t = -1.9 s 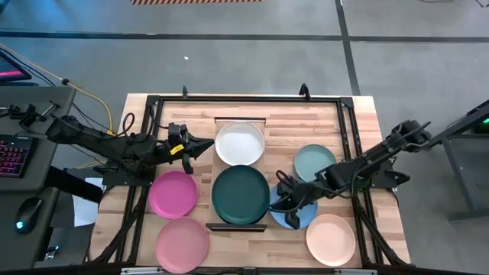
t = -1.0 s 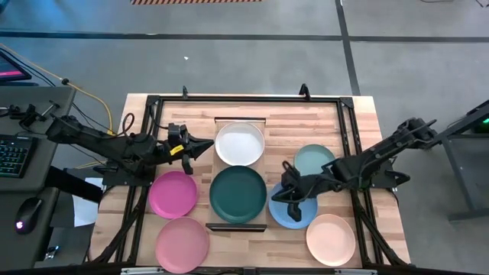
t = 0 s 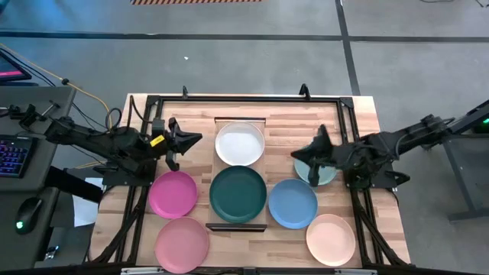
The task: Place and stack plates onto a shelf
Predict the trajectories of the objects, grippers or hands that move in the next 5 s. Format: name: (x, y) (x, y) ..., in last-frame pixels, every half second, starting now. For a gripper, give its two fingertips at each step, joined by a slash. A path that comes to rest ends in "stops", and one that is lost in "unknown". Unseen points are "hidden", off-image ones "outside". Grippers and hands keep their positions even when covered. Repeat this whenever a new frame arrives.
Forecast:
light teal plate: (316, 164) (316, 164) (315, 164) (315, 164) (315, 164) (309, 151) (309, 143) (295, 137) (266, 132) (239, 132) (237, 138)
robot's right gripper: (291, 155)/(291, 155) (302, 143)/(302, 143) (312, 155)/(319, 151) (316, 149)/(324, 146) (318, 149)/(323, 147) (321, 144)/(321, 143) (329, 126)/(329, 126) (324, 138)/(324, 138) (285, 128)/(285, 128) (260, 129)/(260, 129) (258, 134)/(258, 134)

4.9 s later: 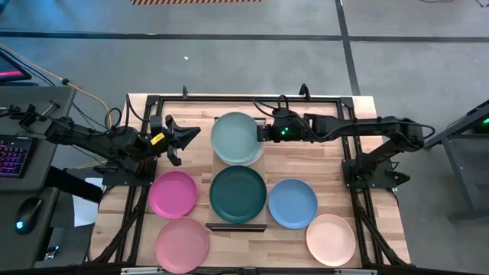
robot's left gripper: (200, 128)/(200, 128) (200, 128)/(200, 128) (200, 128)/(200, 128) (200, 129)/(200, 129) (204, 143)/(204, 143) stops
robot's right gripper: (258, 133)/(258, 133) (261, 138)/(261, 138) (260, 137)/(262, 136) (268, 130)/(273, 127) (291, 153)/(294, 148) (293, 153)/(294, 147) (302, 173)/(307, 169) (314, 189)/(320, 185) (312, 195)/(317, 193) (310, 198)/(315, 196) (314, 193)/(315, 193)

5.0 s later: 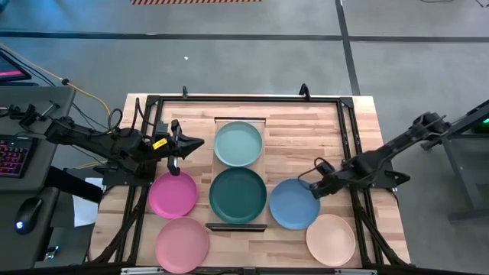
blue plate: (295, 204) (278, 195) (261, 186) (243, 187) (239, 189) stops
robot's left gripper: (204, 141)/(204, 141) (204, 137)/(204, 137) (203, 136)/(203, 136) (203, 134)/(203, 134) (203, 134)/(203, 134) (203, 134)/(203, 134) (203, 134)/(203, 134) (208, 143)/(208, 143) (210, 141)/(210, 141) (206, 128)/(207, 129) (176, 147)/(181, 152)
robot's right gripper: (314, 193)/(315, 193) (329, 160)/(329, 160) (292, 170)/(292, 170) (266, 180)/(266, 180) (264, 187)/(264, 187) (264, 186)/(267, 186) (297, 177)/(301, 174) (299, 172)/(301, 169) (297, 150)/(298, 145) (295, 146)/(296, 141) (293, 144)/(294, 140)

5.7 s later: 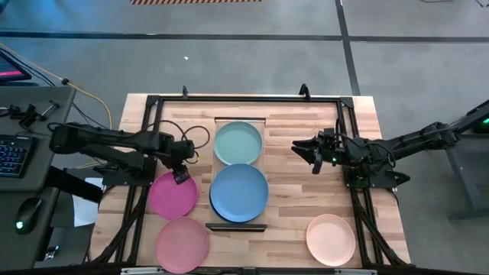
magenta plate: (173, 195) (173, 195) (176, 195) (190, 189) (185, 158) (186, 125) (209, 148) (237, 186) (239, 193) stops
robot's left gripper: (181, 166)/(184, 172) (181, 169)/(184, 176) (184, 172)/(186, 175) (179, 173)/(180, 174) (166, 148)/(166, 148) (160, 113)/(160, 113) (187, 131)/(187, 131) (221, 166)/(221, 166) (216, 171)/(216, 171) (216, 171)/(218, 174) (211, 151)/(215, 156)
robot's right gripper: (292, 147)/(293, 143) (292, 148)/(293, 144) (292, 148)/(293, 144) (292, 148)/(293, 144) (292, 148)/(293, 144) (291, 150)/(292, 147) stops

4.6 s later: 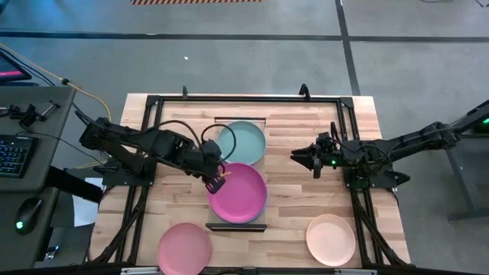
robot's left gripper: (215, 171)/(218, 173) (212, 148)/(215, 153) (223, 174)/(223, 174) (229, 169)/(229, 169) (228, 168)/(228, 168) (227, 168)/(227, 168) (212, 150)/(212, 150) (212, 144)/(212, 144) stops
robot's right gripper: (291, 157)/(292, 153) (292, 153)/(291, 149) (292, 151)/(292, 148) (292, 149)/(292, 146) (292, 150)/(292, 147) (292, 148)/(292, 145) (294, 147)/(293, 143) (297, 174)/(297, 169) (317, 214)/(317, 208) (324, 223)/(324, 216) (321, 222)/(321, 215)

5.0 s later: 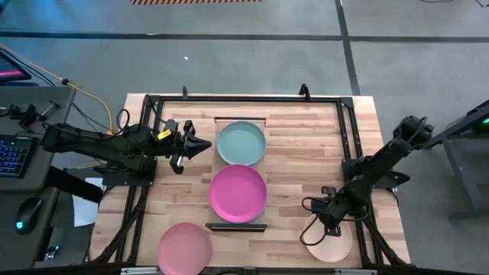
pale peach plate: (328, 237) (323, 231) (322, 230) (321, 235) (320, 239) (319, 240) (319, 240) (319, 240) (318, 236) (317, 230) (274, 172)
robot's left gripper: (212, 144)/(212, 144) (212, 144)/(212, 144) (212, 144)/(212, 144) (211, 144)/(211, 144) (207, 140)/(207, 140) (207, 139)/(207, 139) (207, 139)/(207, 139) (207, 139)/(207, 139) (206, 139)/(206, 139) (194, 131)/(194, 131) (194, 130)/(194, 130)
robot's right gripper: (321, 222)/(321, 215) (322, 215)/(322, 208) (323, 211)/(324, 204) (323, 210)/(323, 209) (320, 212)/(320, 212) (319, 212)/(319, 210) (326, 224)/(327, 213) (328, 228)/(330, 220) (329, 218)/(329, 218) (326, 209)/(326, 209) (289, 164)/(289, 164)

